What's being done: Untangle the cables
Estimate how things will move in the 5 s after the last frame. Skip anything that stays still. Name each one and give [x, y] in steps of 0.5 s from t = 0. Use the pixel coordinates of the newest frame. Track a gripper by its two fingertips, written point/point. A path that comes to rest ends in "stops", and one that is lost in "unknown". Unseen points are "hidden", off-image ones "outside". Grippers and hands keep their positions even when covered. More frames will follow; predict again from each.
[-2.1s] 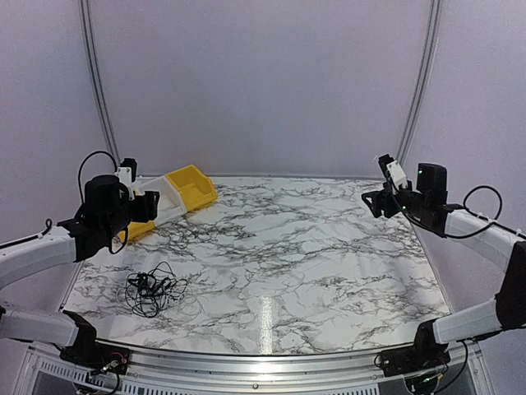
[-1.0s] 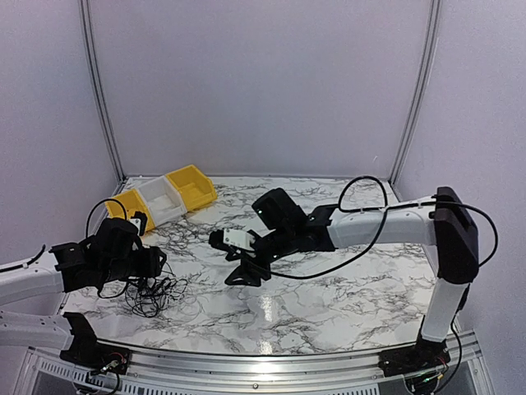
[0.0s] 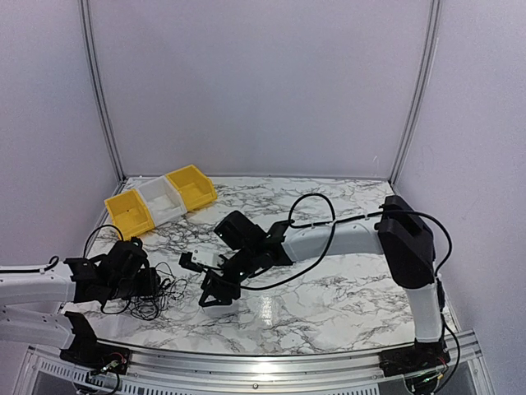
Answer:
tangled black cable bundle: [151, 293] [171, 292] [204, 287] stops
thin white cable: [178, 303] [198, 293] [233, 272] [238, 268] [238, 264] [238, 266] [239, 264] [242, 256] [243, 254] [243, 245] [242, 236]
short thin black cable: [168, 286] [189, 285] [224, 280] [233, 275] [233, 277] [233, 277] [233, 277] stops
long thin black cable: [163, 282] [182, 281] [214, 278] [219, 278] [218, 278] [218, 279] [217, 277] [216, 272] stops
robot's left gripper: [141, 281]/[160, 279] [164, 284]/[179, 282] [226, 253]/[243, 254] [215, 224]/[230, 233] [225, 241]/[245, 257] [202, 280]/[221, 294] [202, 247]/[220, 261] [228, 210]/[243, 222] [241, 228]/[253, 241] [235, 238]/[239, 241] [234, 242]/[234, 242]
robot's right gripper: [201, 304]/[204, 289] [212, 296]/[212, 295] [263, 240]/[263, 240] [269, 235]/[269, 235] [261, 232]/[261, 232] [261, 233]/[261, 233] [260, 234]/[260, 234] [254, 219]/[254, 219] [255, 221]/[255, 221] [256, 221]/[256, 221] [255, 215]/[255, 215]

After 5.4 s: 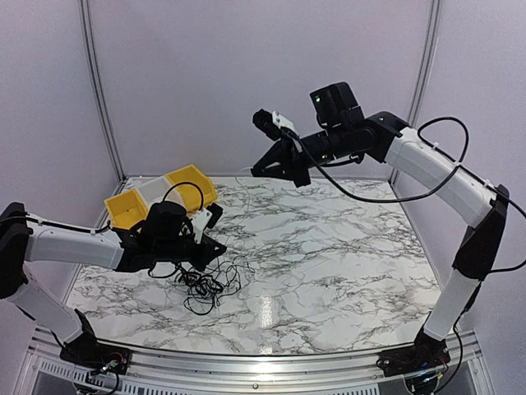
thin white cable: [242, 228] [242, 196] [249, 202] [247, 211] [247, 214] [246, 215] [242, 223] [238, 230] [221, 223] [208, 212] [199, 186]
short thin black cable: [231, 274] [218, 281] [225, 278] [228, 277] [228, 277] [228, 277] [228, 277] [228, 277] [226, 277] [225, 273] [225, 273]
robot's left gripper: [225, 250]/[225, 250] [202, 275]/[202, 275] [190, 245]/[204, 251] [220, 203]/[236, 216] [233, 214]/[241, 223] [200, 202]/[219, 219] [227, 228]/[233, 236] [229, 219]/[229, 219] [203, 195]/[203, 195] [191, 184]/[191, 184] [194, 176]/[195, 176]
robot's right gripper: [254, 173]/[254, 173] [281, 107]/[281, 107] [277, 143]/[277, 143] [259, 155]/[259, 155] [255, 161]/[255, 161] [255, 161]/[255, 161] [254, 162]/[254, 162] [253, 173]/[254, 165] [241, 261]/[241, 254] [234, 236]/[240, 224] [212, 237]/[216, 231]

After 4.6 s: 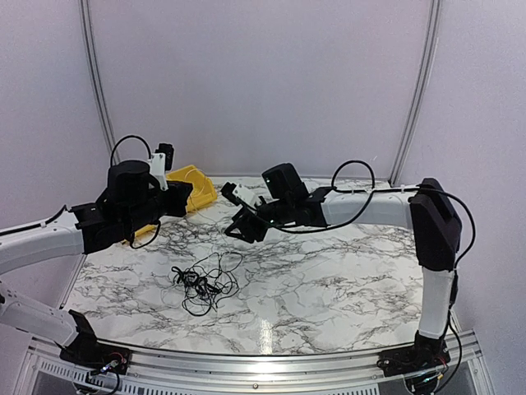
thin white cable: [205, 209] [197, 176] [188, 144] [167, 152] [143, 186] [136, 205] [136, 213] [137, 212] [132, 192] [128, 208] [129, 217]
robot's left gripper: [191, 187]/[191, 187] [193, 165]/[193, 165] [144, 80]/[144, 80] [158, 156]/[158, 156] [131, 168]/[131, 168] [109, 170]/[109, 170] [120, 183]/[120, 183] [119, 176]/[119, 176] [110, 167]/[110, 167] [117, 183]/[117, 183] [123, 207]/[123, 207]
robot's right gripper: [227, 233]/[234, 221] [212, 243]/[215, 240] [215, 258]/[218, 255] [239, 224]/[243, 213] [284, 242]/[286, 229] [285, 244]/[286, 230] [286, 246]/[286, 232] [285, 250]/[285, 238] [283, 256]/[284, 245] stops

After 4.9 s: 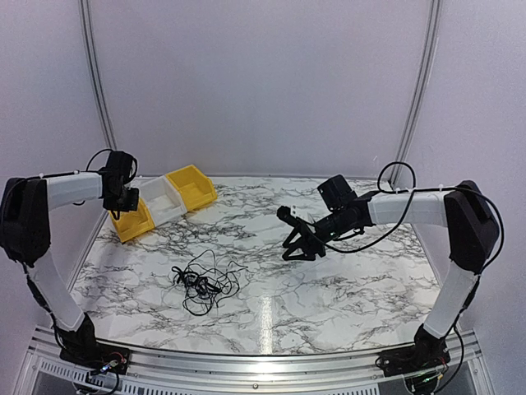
short thin black cable: [225, 276] [225, 276] [225, 276] [225, 276] [225, 276] [225, 276] [225, 276] [228, 268] [226, 258] [225, 249] [229, 194]
robot's left gripper: [125, 204]/[125, 204] [117, 207]/[123, 207] [116, 200]/[117, 200] [120, 196]/[122, 196] [138, 174]/[167, 176] [150, 179]/[173, 184] [163, 185]/[182, 192] [208, 216]/[225, 228] [216, 239]/[231, 246] [219, 243]/[230, 245] [211, 246]/[219, 247]
robot's right gripper: [284, 258]/[284, 247] [284, 259]/[284, 248] [284, 260]/[284, 249] [280, 261]/[280, 249] [255, 254]/[256, 241] [241, 266]/[243, 254] [240, 274]/[242, 265] [243, 254]/[243, 254] [240, 248]/[240, 248] [240, 243]/[240, 242] [253, 138]/[252, 137]

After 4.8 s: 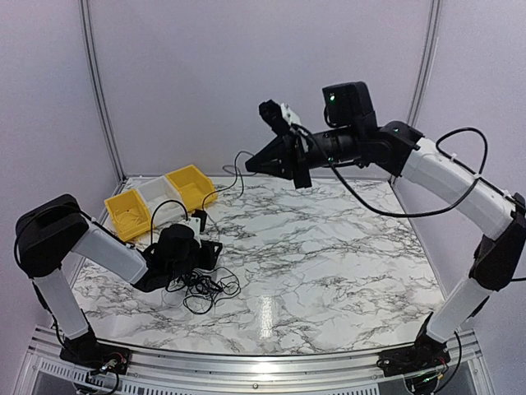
short thin black cable: [227, 184] [231, 210] [237, 235] [243, 245] [241, 243] [226, 215] [209, 182] [198, 176] [189, 183] stops
robot's left gripper: [212, 245]/[221, 246] [198, 234]/[212, 236] [183, 209]/[199, 214] [224, 219]/[234, 229] [243, 225]/[249, 231] [234, 210]/[234, 210] [200, 173]/[200, 173] [193, 149]/[193, 149] [180, 165]/[180, 165] [182, 172]/[182, 172] [174, 173]/[185, 173]
robot's right gripper: [247, 169]/[247, 169] [253, 149]/[253, 149] [258, 225]/[258, 225] [256, 224]/[256, 224] [255, 226]/[255, 226] [271, 238]/[270, 225] [303, 244]/[306, 232] [302, 244]/[304, 232] [302, 247]/[304, 236] stops

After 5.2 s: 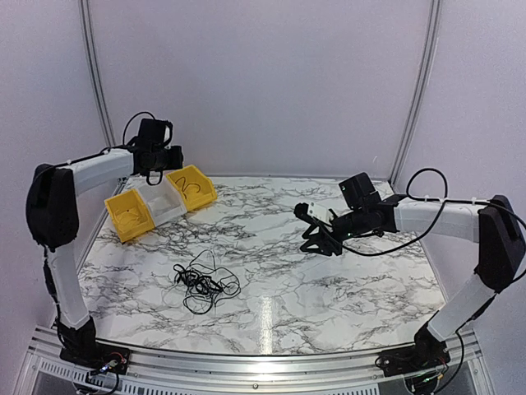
long thin black cable: [211, 272] [211, 272] [211, 272] [211, 272] [213, 269] [217, 255] [224, 248] [224, 241] [225, 208] [232, 169] [250, 214]
robot's left gripper: [170, 159]/[183, 158] [161, 182]/[190, 187] [153, 190]/[183, 193] [161, 194]/[188, 204] [152, 183]/[181, 187] [170, 184]/[189, 192] [197, 191]/[210, 205] [210, 236]/[226, 243] [212, 250]/[224, 253] [209, 257]/[220, 259] [200, 229]/[216, 233]
robot's right gripper: [301, 249]/[303, 238] [267, 253]/[268, 241] [234, 266]/[235, 257] [224, 270]/[224, 261] [219, 268]/[219, 268] [219, 224]/[219, 224] [232, 222]/[232, 221] [235, 219]/[235, 218] [240, 168]/[240, 168] [276, 77]/[276, 77] [274, 163]/[275, 163]

